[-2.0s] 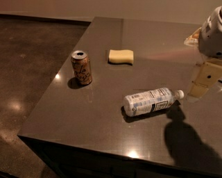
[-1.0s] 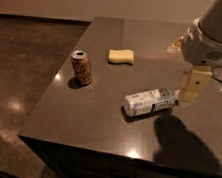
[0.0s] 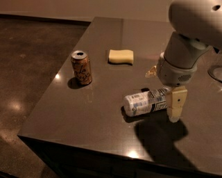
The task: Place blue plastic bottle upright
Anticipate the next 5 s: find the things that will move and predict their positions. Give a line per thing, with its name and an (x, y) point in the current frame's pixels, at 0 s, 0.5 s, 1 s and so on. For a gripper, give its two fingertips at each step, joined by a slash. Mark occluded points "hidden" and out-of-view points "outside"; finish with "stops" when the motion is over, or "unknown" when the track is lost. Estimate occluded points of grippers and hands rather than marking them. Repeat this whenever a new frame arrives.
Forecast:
clear plastic water bottle with blue label: (152, 102) (153, 102) (155, 101) (156, 82) (157, 63) (159, 49) (164, 45) (162, 42) (168, 43) (175, 39) (177, 33)
robot gripper: (174, 120)/(147, 75) (168, 117)/(148, 83) (164, 110)/(153, 86) (165, 90)/(153, 68) (165, 71)/(153, 51) (167, 56)/(154, 38) (172, 52)/(157, 33) (170, 48)/(155, 30) (177, 48)/(161, 31) (181, 43)/(167, 31) (181, 35)/(169, 24)

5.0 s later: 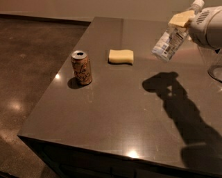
clear plastic water bottle with blue label: (177, 33) (180, 31) (189, 32) (182, 36) (176, 41) (172, 48) (170, 55) (167, 58) (164, 60) (163, 61) (162, 61)
robot gripper: (181, 35)/(169, 24) (183, 32)/(173, 21) (192, 31)/(183, 23) (187, 34)/(174, 31) (182, 37)/(166, 38) (180, 44)/(163, 47) (178, 50)/(161, 54) (176, 53)/(159, 56) (173, 56)/(156, 58) (178, 55)/(151, 61) (182, 55)/(147, 63)

